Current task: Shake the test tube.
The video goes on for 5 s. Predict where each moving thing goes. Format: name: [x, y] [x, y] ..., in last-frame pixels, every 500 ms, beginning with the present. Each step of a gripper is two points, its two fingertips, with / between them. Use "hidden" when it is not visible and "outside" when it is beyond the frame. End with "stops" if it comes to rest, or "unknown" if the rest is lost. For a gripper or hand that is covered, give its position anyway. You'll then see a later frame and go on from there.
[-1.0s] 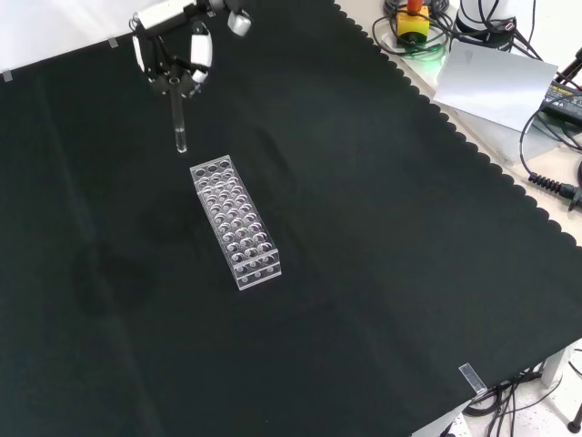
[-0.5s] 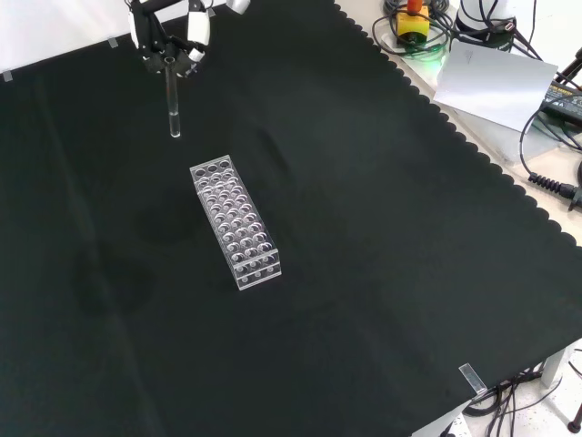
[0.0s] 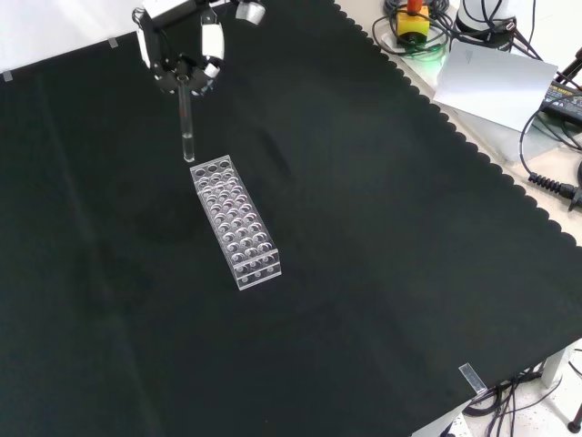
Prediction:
clear glass test tube: [185, 119] [198, 127] [186, 83] [174, 45] [175, 54] [192, 102] [203, 121] [194, 92] [187, 78] [181, 68] [182, 75]
robot gripper: [177, 86]/[190, 85] [189, 92]/[202, 90] [177, 54]/[190, 52] [166, 19]/[179, 17] [167, 26]/[180, 25] [183, 73]/[196, 72] [195, 91]/[207, 89] [185, 62]/[198, 60] [178, 49]/[191, 47] [173, 40]/[186, 38] [173, 47]/[186, 45]

